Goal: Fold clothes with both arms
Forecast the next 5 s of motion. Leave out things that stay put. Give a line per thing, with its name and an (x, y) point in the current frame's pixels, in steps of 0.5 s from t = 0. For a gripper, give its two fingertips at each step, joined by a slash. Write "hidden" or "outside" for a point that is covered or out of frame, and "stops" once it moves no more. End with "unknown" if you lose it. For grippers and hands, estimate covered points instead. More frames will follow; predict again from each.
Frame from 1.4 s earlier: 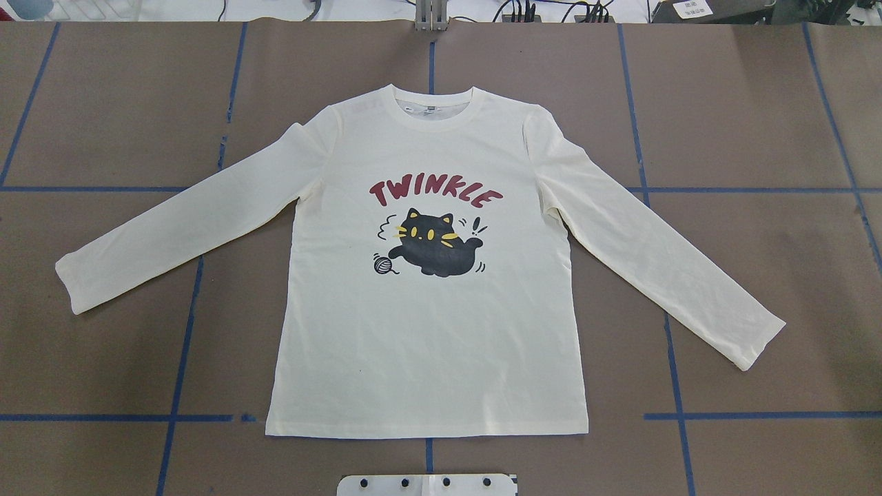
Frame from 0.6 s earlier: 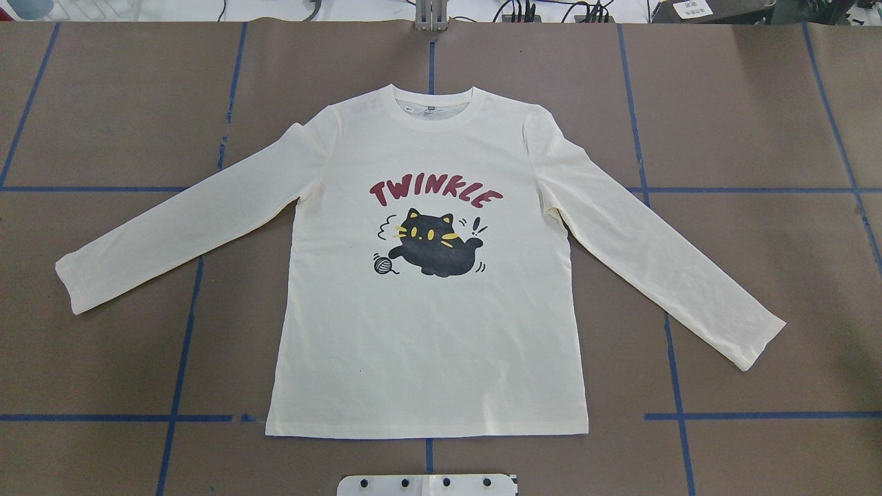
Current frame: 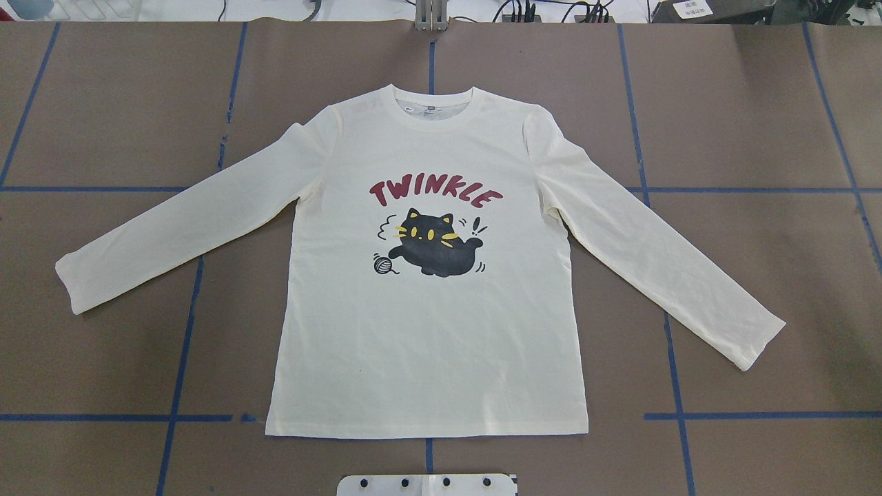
robot's right gripper: outside outside (794, 263)/(841, 262) (761, 299)/(796, 301) (772, 311)/(803, 312) (770, 317)/(800, 318) (764, 323)/(794, 324) (764, 321)/(777, 322) (766, 318)/(767, 318) (754, 300)/(754, 300) (693, 243)/(694, 243)

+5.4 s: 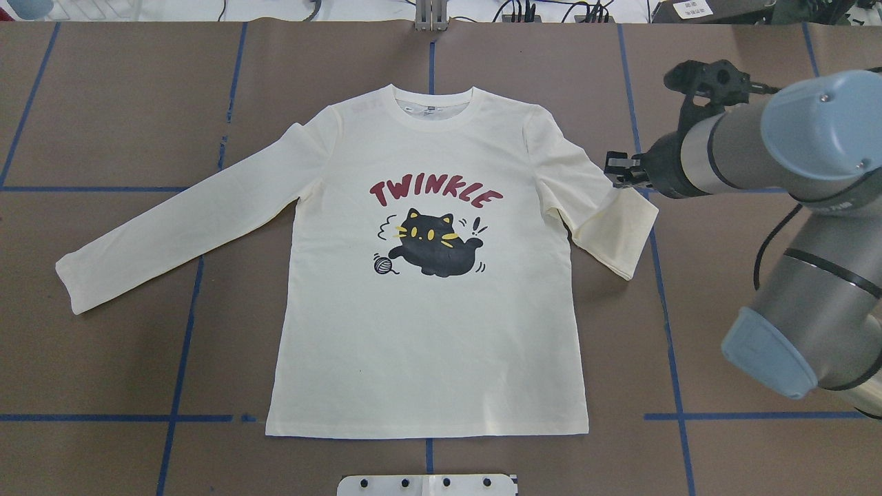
robot's left gripper: outside outside outside outside outside outside outside outside/(34, 251) (27, 275)/(73, 299) (44, 294)/(83, 314) (55, 301)/(89, 320)
robot's right gripper: (614, 179)/(615, 180) (487, 83)/(487, 83) (366, 106)/(367, 106) (308, 149)/(310, 150) (259, 135)/(301, 142) (294, 104)/(351, 111) (424, 99)/(481, 97) (611, 132)/(667, 118) (761, 165)/(813, 142) (813, 178)/(865, 155) (818, 178)/(870, 154)

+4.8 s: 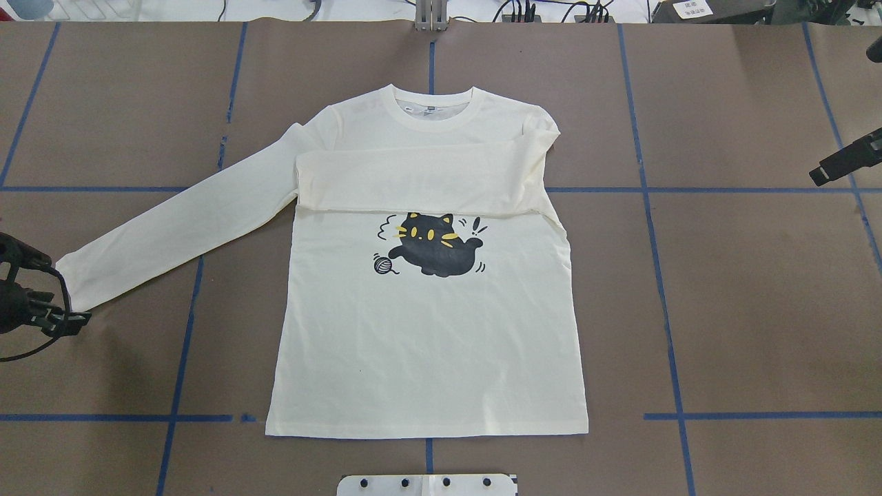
white long-sleeved cat-print shirt: (397, 263) (397, 263) (398, 263) (399, 263) (400, 263) (404, 263) (412, 262) (422, 263) (428, 265) stops
robot's left gripper: (52, 299)/(87, 318) (66, 301)/(95, 318) (76, 303)/(96, 314) (76, 281)/(88, 289) (79, 275)/(81, 276) (111, 209)/(112, 210) (192, 118)/(193, 119) (310, 59)/(312, 59) (437, 99)/(438, 99) (478, 170)/(479, 170) (512, 180)/(526, 181)
robot's right gripper: (816, 179)/(868, 155) (820, 176)/(873, 153) (821, 174)/(874, 151) (820, 174)/(873, 151) (821, 175)/(874, 152) (833, 188)/outside (866, 203)/outside outside outside stops

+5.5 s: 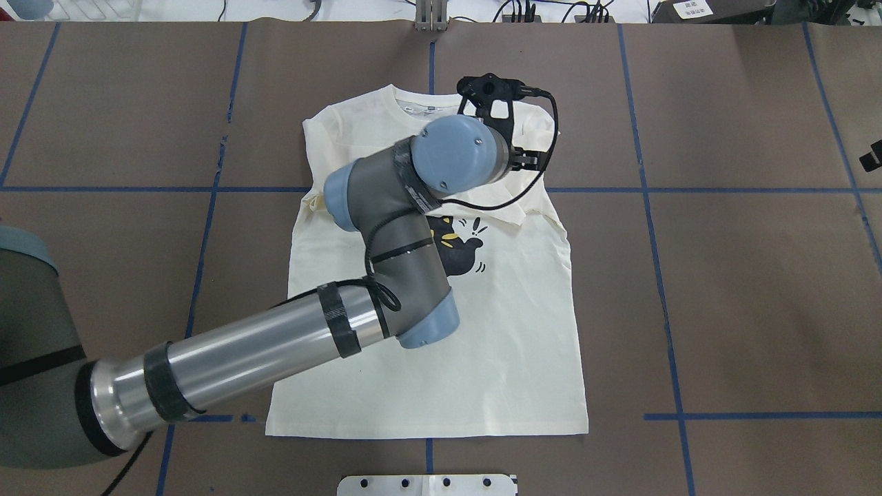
robot's left gripper: (474, 153)/(522, 159) (336, 104)/(382, 122) (205, 51)/(247, 82) (177, 51)/(218, 82) (175, 54)/(216, 85) (175, 55)/(216, 85) (176, 55)/(217, 85) (178, 55)/(219, 84) stops
robot's right gripper: (862, 164)/outside (717, 138)/(770, 115) (561, 162)/(615, 144) (469, 163)/(511, 152) (443, 181)/(475, 172) (454, 192)/(475, 184) (469, 189)/(473, 187) (503, 166)/(503, 166) (534, 146)/(534, 146) (529, 141)/(533, 138) (496, 150)/(533, 133)

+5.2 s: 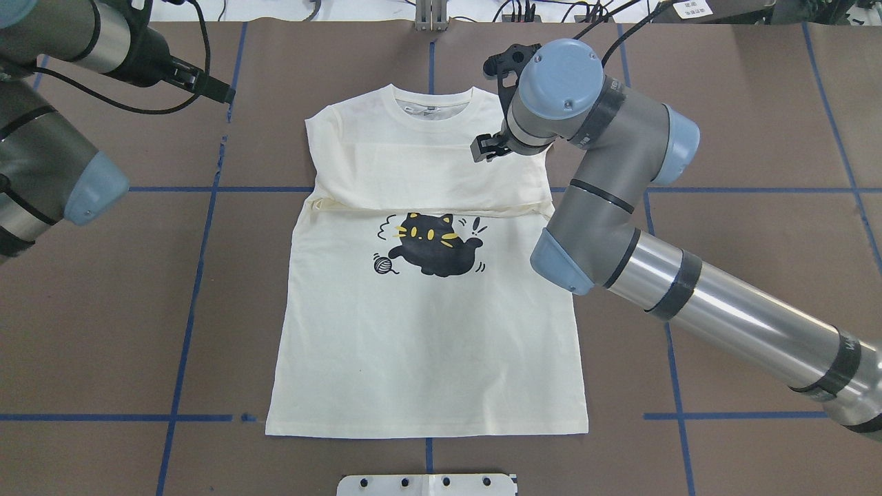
robot's left gripper: (188, 78)/(232, 99) (189, 163)/(236, 176) (208, 272)/(255, 271) (240, 375)/(273, 369) (247, 415)/(277, 408) (264, 417)/(286, 411) stops
robot's right gripper: (489, 159)/(538, 146) (496, 241)/(550, 243) (512, 344)/(565, 356) (536, 376)/(589, 389) stops

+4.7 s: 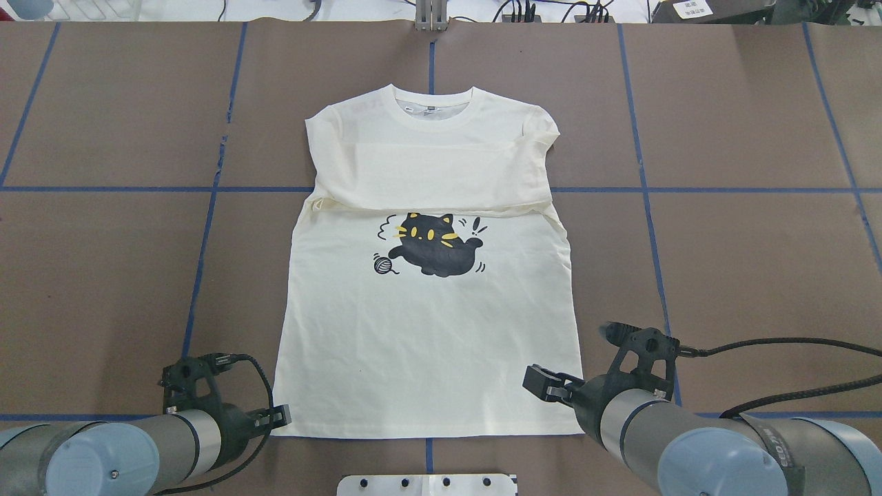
robot's left gripper: (263, 419)/(288, 413) (264, 421)/(289, 415) (272, 425)/(288, 421) (282, 426)/(283, 425) (289, 426)/(290, 425) stops
robot's right gripper: (535, 372)/(589, 385) (534, 372)/(589, 385) (534, 372)/(589, 385) (534, 372)/(589, 386) (540, 381)/(583, 397) (553, 393)/(586, 406) (562, 405)/(594, 416) (566, 412)/(590, 420) (568, 418)/(587, 424) (576, 419)/(597, 425) (583, 423)/(588, 424)

